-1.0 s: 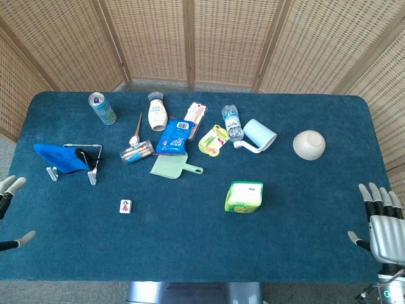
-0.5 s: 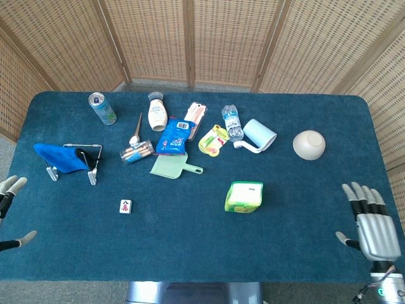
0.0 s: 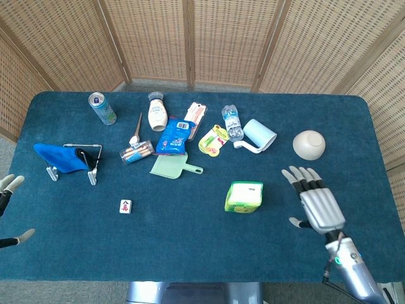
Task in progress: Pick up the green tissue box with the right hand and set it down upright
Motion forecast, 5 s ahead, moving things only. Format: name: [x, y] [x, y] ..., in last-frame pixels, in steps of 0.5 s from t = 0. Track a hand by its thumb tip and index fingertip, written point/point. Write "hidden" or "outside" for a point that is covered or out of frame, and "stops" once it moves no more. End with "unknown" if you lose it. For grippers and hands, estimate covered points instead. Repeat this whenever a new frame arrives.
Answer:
green tissue box: [244, 197] [244, 197] [242, 197] [236, 196] [226, 192] [232, 191] [244, 198] [247, 199] [247, 199] [248, 204] [244, 204]
right robot hand: [290, 219]/[282, 170] [258, 215]/[246, 168] [238, 214]/[224, 175] [230, 207]/[224, 182] [227, 201]/[224, 183] [239, 203]/[232, 176] [249, 210]/[239, 175] [238, 213]/[224, 174] [230, 210]/[215, 172] [229, 207]/[222, 188] [227, 206]/[222, 192]

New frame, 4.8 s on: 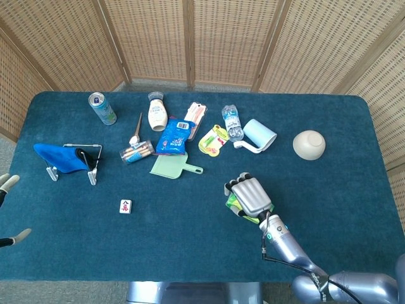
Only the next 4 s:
green tissue box: [249, 206] [236, 202] [227, 196] [223, 195] [228, 198] [235, 197] [246, 199] [249, 204] [249, 205]
right robot hand: [231, 206]/[226, 193] [222, 205]/[217, 191] [219, 200]/[217, 188] [219, 199]/[220, 188] [227, 203]/[227, 192] [238, 203]/[233, 187] [251, 207]/[244, 176] [269, 215]/[269, 172] [288, 215]/[292, 170]

